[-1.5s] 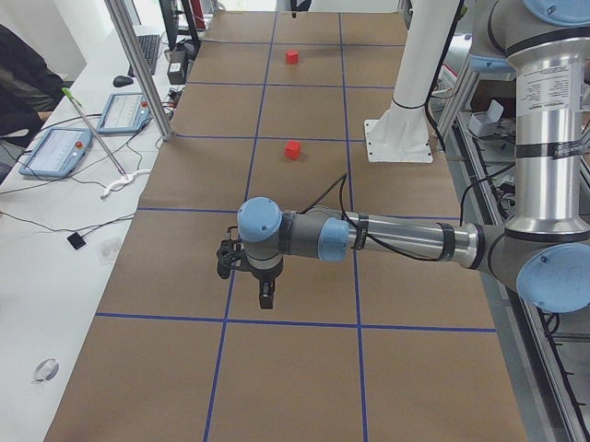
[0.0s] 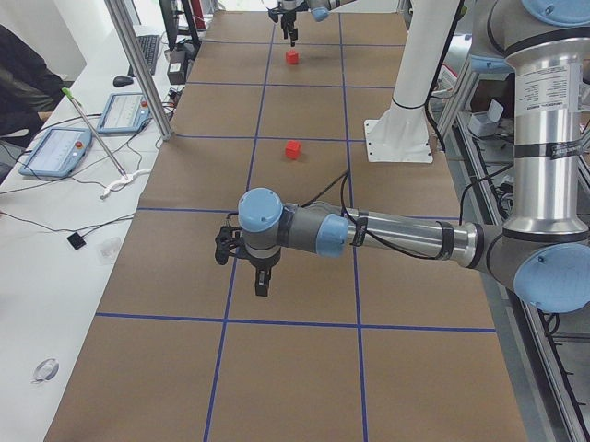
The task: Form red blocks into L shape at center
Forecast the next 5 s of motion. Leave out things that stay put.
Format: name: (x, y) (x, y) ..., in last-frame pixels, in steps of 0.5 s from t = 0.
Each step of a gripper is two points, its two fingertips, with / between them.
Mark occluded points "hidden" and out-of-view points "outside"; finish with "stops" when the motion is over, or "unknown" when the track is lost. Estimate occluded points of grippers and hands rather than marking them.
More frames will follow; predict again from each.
red block: (292, 57) (292, 57) (292, 57) (291, 56) (290, 61) (290, 74) (295, 93) (301, 115) (304, 125) (306, 130) (307, 134)
robot's left gripper: (264, 289)/(268, 258) (262, 284)/(265, 252) (263, 284)/(266, 252) (263, 283)/(265, 252) (262, 279)/(265, 248) (261, 277)/(265, 246) stops
robot's right gripper: (294, 47)/(287, 40) (296, 54)/(289, 47) (294, 58)/(287, 51) (293, 58)/(289, 54) (289, 55)/(286, 50) (288, 74)/(288, 69) (295, 103)/(296, 98) (300, 121)/(301, 115) (302, 132)/(304, 125) stops

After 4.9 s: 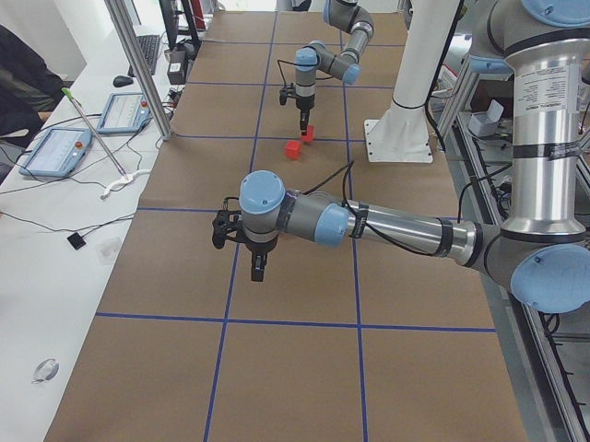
robot's left gripper: (258, 275)/(263, 244) (258, 274)/(262, 243) (258, 274)/(262, 243) (258, 273)/(262, 242) (256, 258)/(261, 228) (267, 204)/(272, 177) (283, 167)/(291, 146) (290, 156)/(300, 140) stops
robot's right gripper: (304, 136)/(305, 129) (304, 137)/(305, 130) (304, 137)/(305, 130) (304, 138)/(306, 128) (300, 129)/(302, 118) (291, 92)/(294, 82) (286, 68)/(287, 59) stops

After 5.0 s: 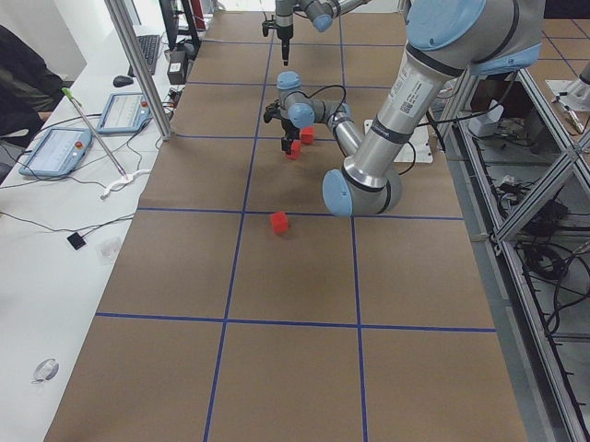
red block: (292, 149) (292, 148) (292, 147) (290, 139) (287, 130) (290, 132) (293, 134) stops
robot's left gripper: (289, 154)/(297, 140) (289, 156)/(297, 142) (292, 151)/(297, 143) (289, 141)/(292, 133) (289, 133)/(289, 125) (295, 136)/(295, 128) stops

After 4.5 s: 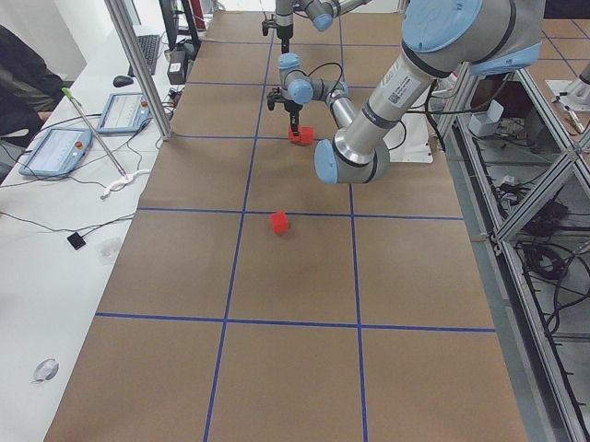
robot's left gripper: (296, 136)/(297, 128) (297, 136)/(298, 128) (297, 137)/(298, 129) (297, 137)/(298, 129) (298, 138)/(299, 130) (298, 138)/(299, 128) (295, 131)/(296, 117) (298, 155)/(302, 139) (295, 194)/(295, 176) (289, 213)/(283, 194) (286, 226)/(279, 206)

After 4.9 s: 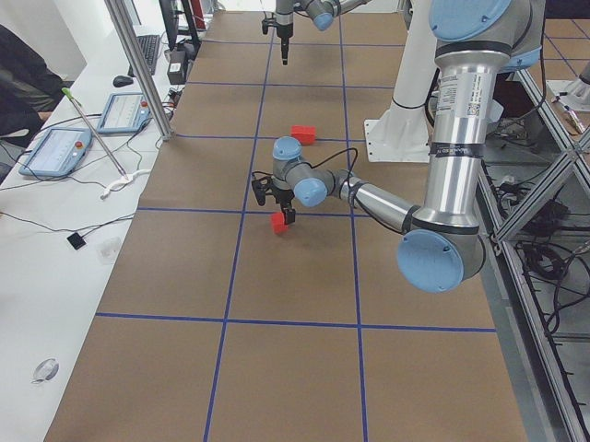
red block: (279, 222) (279, 222) (279, 222) (279, 222) (279, 222) (279, 223) (276, 209) (272, 192) (271, 175) (281, 156) (289, 142)
robot's left gripper: (287, 224)/(279, 204) (285, 228)/(277, 209) (282, 228)/(275, 211) (280, 229)/(275, 213) (279, 231)/(275, 215) (278, 230)/(275, 217) (275, 224)/(272, 213) (272, 203)/(265, 193) (281, 174)/(271, 168) (294, 154)/(283, 150) (296, 146)/(284, 144)

